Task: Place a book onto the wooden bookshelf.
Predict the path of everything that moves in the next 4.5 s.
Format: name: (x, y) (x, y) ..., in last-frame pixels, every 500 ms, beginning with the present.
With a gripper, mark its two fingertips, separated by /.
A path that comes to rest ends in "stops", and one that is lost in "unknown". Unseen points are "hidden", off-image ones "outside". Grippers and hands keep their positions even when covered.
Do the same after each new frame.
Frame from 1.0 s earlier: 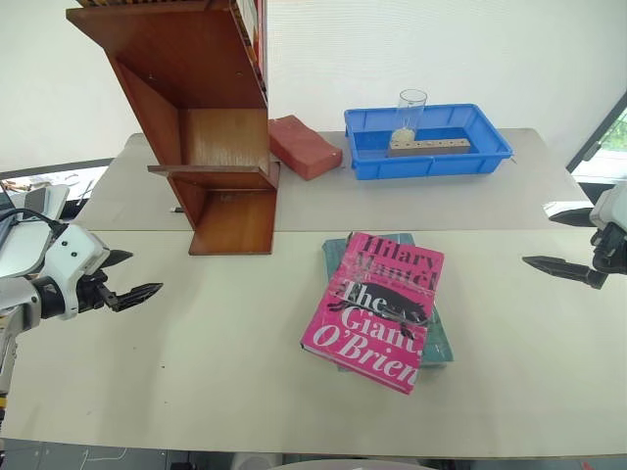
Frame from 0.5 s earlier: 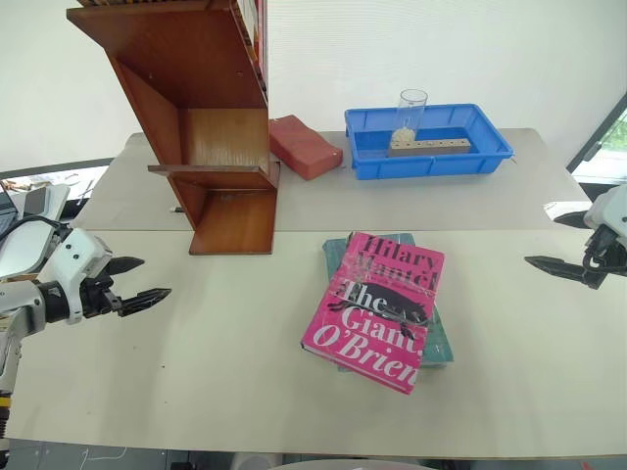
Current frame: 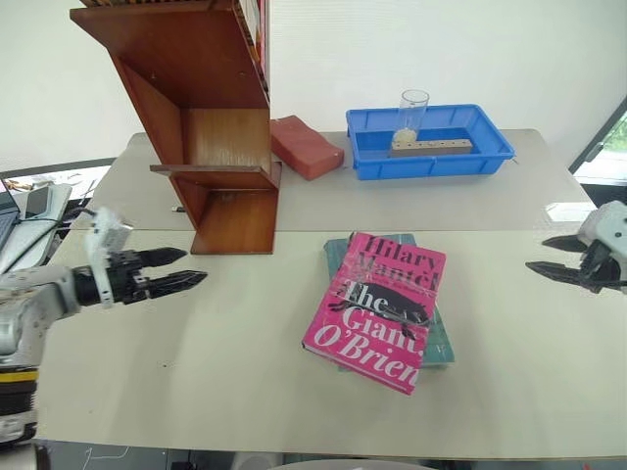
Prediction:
pink hardcover book: (376, 307) (376, 307) (360, 307) (337, 293) (300, 227) (264, 161) (223, 146) (210, 152) stops
left gripper: (187, 253)/(208, 274) (273, 273)/(275, 286) (330, 290)/(322, 298) (324, 283)/(320, 292) (292, 217)/(290, 230) (261, 151)/(260, 168) (232, 137)/(235, 154) (223, 144)/(227, 161) (150, 79)/(168, 164) (215, 276)/(230, 319)
right gripper: (541, 243)/(525, 264) (476, 273)/(471, 283) (415, 295)/(416, 297) (396, 278)/(397, 281) (413, 231)/(414, 234) (430, 184)/(431, 187) (426, 150)/(426, 153) (414, 157)/(414, 160) (428, 163)/(429, 165) (446, 245)/(447, 247)

